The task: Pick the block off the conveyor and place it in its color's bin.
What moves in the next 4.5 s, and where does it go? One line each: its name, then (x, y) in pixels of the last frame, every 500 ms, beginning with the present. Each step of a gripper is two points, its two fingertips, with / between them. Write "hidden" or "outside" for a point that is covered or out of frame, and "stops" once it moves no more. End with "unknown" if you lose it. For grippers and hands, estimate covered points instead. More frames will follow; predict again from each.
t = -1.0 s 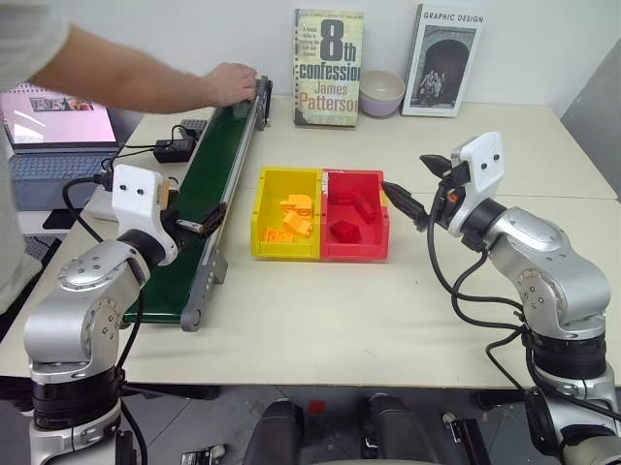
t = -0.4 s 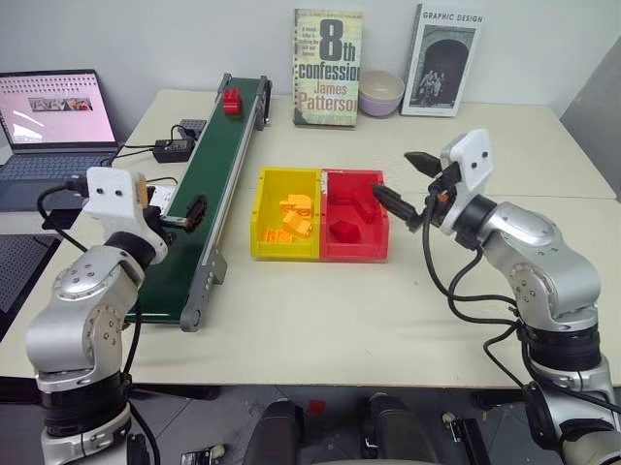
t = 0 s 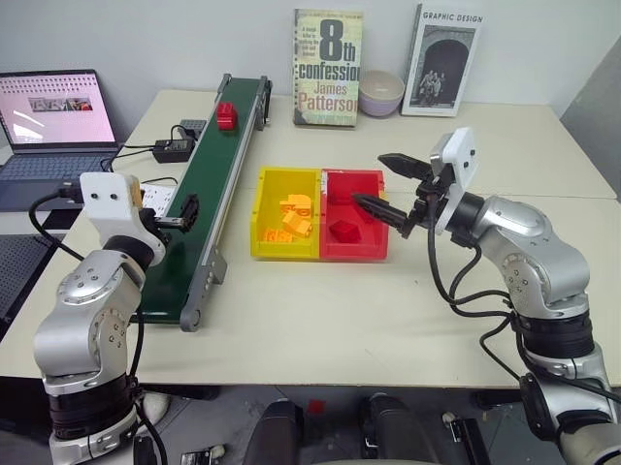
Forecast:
red toy block: (226, 116) (217, 138) (207, 161) (195, 189) (182, 220) (165, 243) (231, 187) (313, 187) (356, 193) (342, 207)
left gripper: (193, 196)/(141, 191) (201, 200)/(148, 196) (207, 200)/(155, 197) (213, 208)/(162, 206) (209, 215)/(163, 213) (185, 234)/(152, 233) (255, 184)/(228, 178) (337, 190)/(315, 175) (376, 194)/(356, 174) (356, 185)/(330, 154)
right gripper: (351, 196)/(378, 157) (333, 212)/(349, 168) (329, 219)/(344, 171) (326, 238)/(335, 188) (329, 246)/(335, 195) (331, 236)/(340, 187) (354, 219)/(378, 177) (372, 215)/(406, 180) (384, 236)/(418, 202) (385, 225)/(419, 191)

